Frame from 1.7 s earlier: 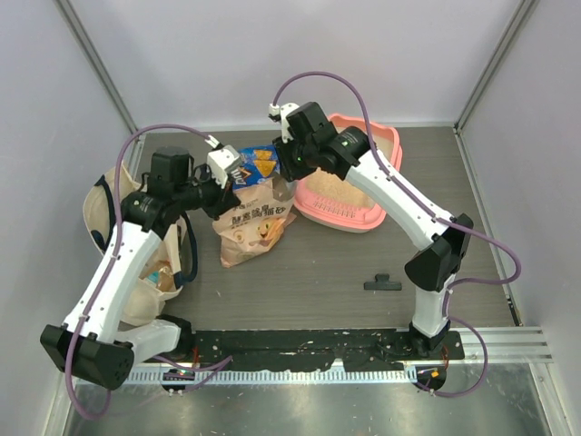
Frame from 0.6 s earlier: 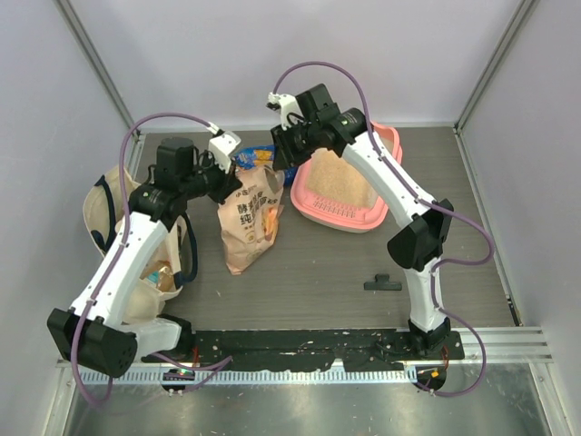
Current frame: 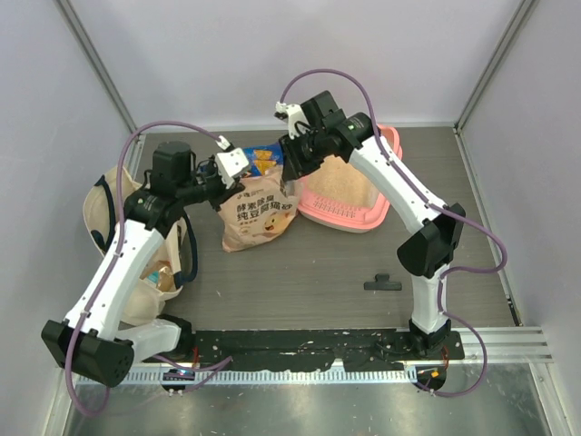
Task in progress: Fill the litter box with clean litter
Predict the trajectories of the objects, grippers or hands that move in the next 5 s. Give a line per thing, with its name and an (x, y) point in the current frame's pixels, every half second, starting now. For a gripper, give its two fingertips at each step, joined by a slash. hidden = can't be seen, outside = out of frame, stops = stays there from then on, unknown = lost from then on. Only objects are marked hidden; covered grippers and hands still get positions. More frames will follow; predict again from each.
metal scoop: (290, 183) (289, 185) (289, 188) (290, 189) (288, 191) (283, 188) (282, 187) (285, 191) (288, 196) (292, 195) (297, 191)
robot's left gripper: (245, 185)/(245, 186) (259, 164)/(269, 184) (250, 167)/(262, 189) (255, 183)/(256, 184) (256, 189)/(257, 189) (256, 191)/(256, 191) (253, 184)/(253, 184) (253, 183)/(253, 183) (255, 180)/(255, 181) (252, 185)/(252, 186) (250, 184)/(250, 184)
robot's right gripper: (284, 180)/(290, 176) (286, 186)/(292, 183) (287, 184)/(294, 181) (289, 186)/(295, 183) (293, 190)/(299, 187) (278, 186)/(284, 183) (280, 199)/(285, 196) (283, 207)/(287, 206) (289, 202)/(293, 203) (302, 190)/(305, 193) (309, 195)/(311, 196)

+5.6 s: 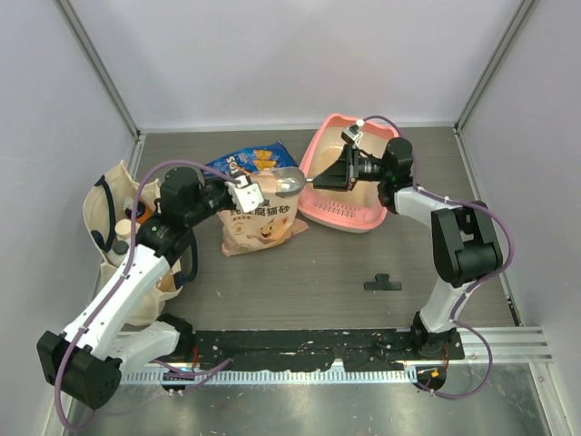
tan cat litter bag: (261, 214) (260, 213) (259, 213) (259, 213) (263, 212) (269, 225) (271, 242) (270, 242) (268, 231) stops
metal scoop: (299, 182) (306, 171) (330, 164) (374, 166) (380, 159) (359, 152) (331, 174) (316, 191) (312, 198) (302, 203) (299, 208)
robot's left gripper: (243, 173)/(243, 174) (243, 175)/(244, 175) (240, 173)/(240, 174) (245, 174)/(245, 174) (251, 176)/(252, 177) (263, 193)/(263, 194) (256, 212)/(256, 213) (255, 202)/(255, 202) (253, 194)/(254, 195) (252, 202)/(252, 202) (255, 201)/(255, 202)
robot's right gripper: (314, 181)/(314, 183) (330, 175)/(330, 176) (350, 170)/(351, 171) (390, 170)/(395, 171) (391, 165)/(397, 163) (381, 155)/(386, 152) (347, 182)/(350, 179) (340, 187)/(343, 183) (330, 197)/(333, 192) (309, 208)/(313, 203) (309, 216)/(314, 210)

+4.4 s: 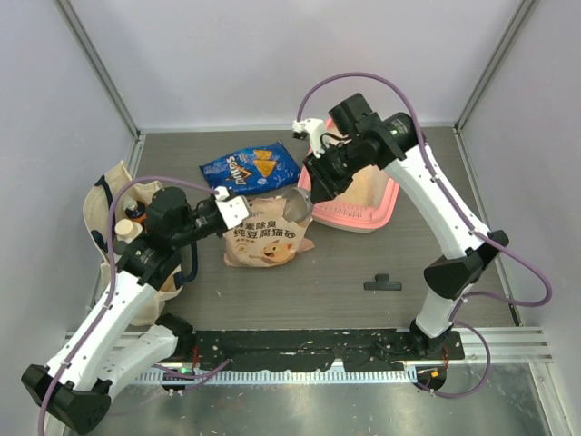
metal scoop: (302, 202) (300, 207) (297, 212) (294, 210) (293, 208) (297, 206) (304, 205) (308, 206) (318, 198) (329, 190) (363, 167)
robot's right gripper: (313, 202)/(317, 197) (311, 215)/(316, 209) (300, 219)/(305, 215) (291, 215)/(296, 212) (289, 210)/(294, 210) (300, 201)/(304, 203) (316, 199)/(318, 200) (325, 203)/(326, 203) (338, 200)/(338, 201) (356, 191)/(356, 193) (401, 166)/(403, 168)

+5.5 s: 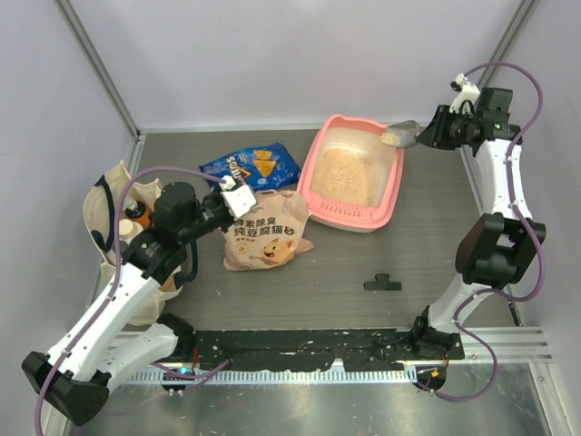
metal scoop: (407, 135) (401, 135) (384, 150) (365, 166) (347, 179) (328, 168) (314, 185) (306, 190) (300, 196) (300, 209) (290, 215)
robot's left gripper: (251, 196)/(251, 196) (248, 199)/(249, 199) (248, 199)/(248, 200) (244, 200)/(245, 201) (244, 201)/(245, 202) (245, 201)/(245, 202) (245, 203)/(246, 203) (246, 203)/(246, 203) (248, 206)/(248, 207) (249, 208)/(250, 209) (250, 211)/(250, 212)
robot's right gripper: (419, 141)/(424, 141) (411, 141)/(418, 139) (378, 164)/(384, 160) (354, 189)/(359, 184) (358, 184)/(364, 179) (339, 158)/(344, 154) (333, 189)/(338, 185) (330, 206)/(334, 201) (316, 189)/(321, 184) (314, 211)/(319, 205) (296, 220)/(301, 216)

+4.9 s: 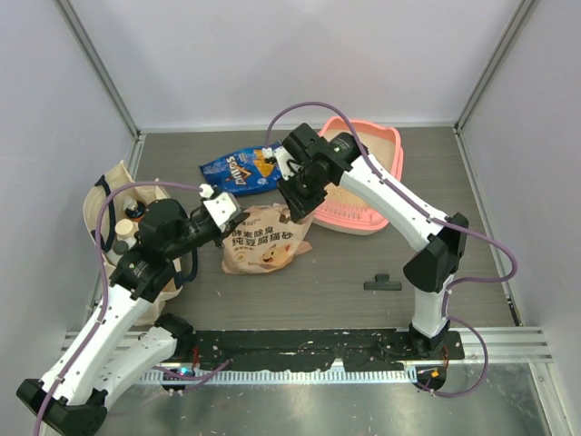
tan cat litter bag: (266, 239) (257, 238) (256, 237) (256, 236) (257, 235) (258, 235) stops
metal scoop: (291, 216) (284, 212) (284, 211) (289, 207) (296, 202) (302, 197) (307, 195) (320, 188) (359, 167) (385, 146) (388, 129)
robot's left gripper: (249, 211)/(250, 212) (248, 205)/(249, 205) (249, 201)/(249, 202) (246, 199)/(247, 199) (243, 198)/(244, 199) (242, 200)/(243, 201) (241, 197)/(242, 198) stops
robot's right gripper: (297, 219)/(302, 215) (282, 218)/(288, 214) (285, 217)/(289, 215) (288, 200)/(291, 202) (303, 194)/(305, 196) (318, 195)/(319, 195) (329, 193)/(329, 194) (346, 187)/(345, 188) (384, 172)/(385, 173) (414, 139)/(418, 138) (401, 135)/(406, 131)

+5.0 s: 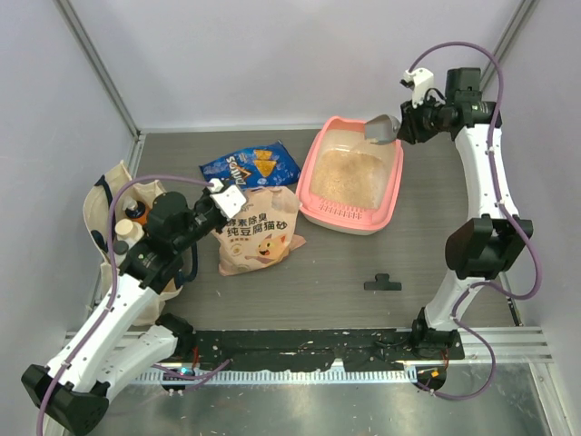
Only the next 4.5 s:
metal scoop: (388, 129) (407, 159) (423, 207) (405, 237) (400, 252) (405, 256) stops
robot's right gripper: (400, 136)/(406, 132) (444, 147)/(451, 144) (441, 211)/(447, 208) (416, 244)/(421, 242) (421, 251)/(434, 246) (419, 220)/(440, 210) (345, 220)/(355, 200) (308, 230)/(314, 206) (288, 235)/(292, 212) (298, 235)/(304, 210)

